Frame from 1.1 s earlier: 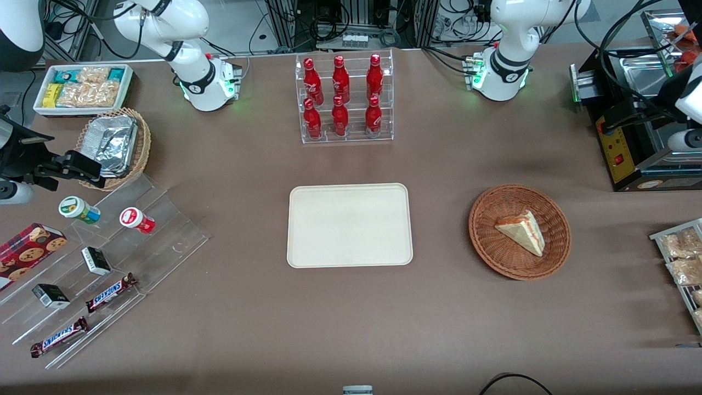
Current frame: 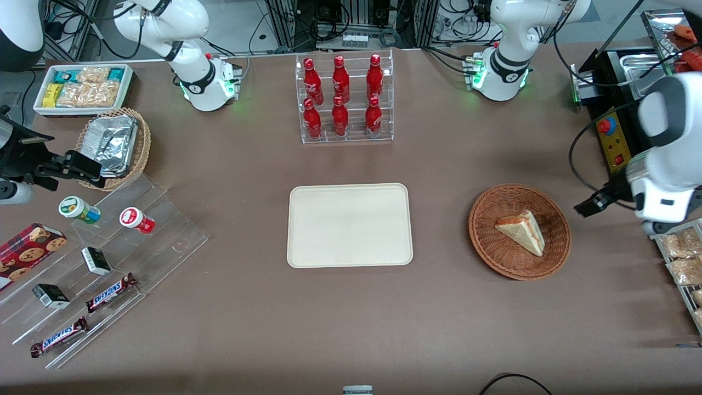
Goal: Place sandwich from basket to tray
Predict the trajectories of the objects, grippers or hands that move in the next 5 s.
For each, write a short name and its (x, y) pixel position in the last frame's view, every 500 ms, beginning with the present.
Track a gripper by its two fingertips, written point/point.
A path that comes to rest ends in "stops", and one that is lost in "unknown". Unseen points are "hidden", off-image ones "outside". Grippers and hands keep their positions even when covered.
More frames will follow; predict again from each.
triangular sandwich: (523, 232) (523, 232) (523, 232) (523, 232) (523, 232) (522, 232) (509, 221) (456, 216) (379, 219) (347, 219) (347, 218)
gripper: (578, 209)/(605, 188) (545, 224)/(560, 199) (529, 232)/(540, 207) (526, 236)/(537, 212) (519, 236)/(529, 215) (521, 231)/(524, 223) (514, 212)/(518, 209) (451, 197)/(456, 195) (371, 202)/(376, 201) (343, 205)/(347, 204) (342, 207)/(353, 205)

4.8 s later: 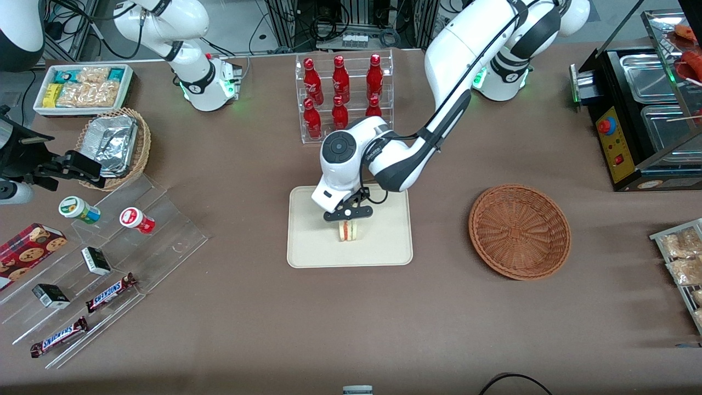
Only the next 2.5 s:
gripper: (345, 206)/(349, 206) (338, 207)/(356, 204) (335, 208)/(366, 202) (387, 207)/(420, 193) (463, 193)/(500, 176) (529, 167)/(573, 158)

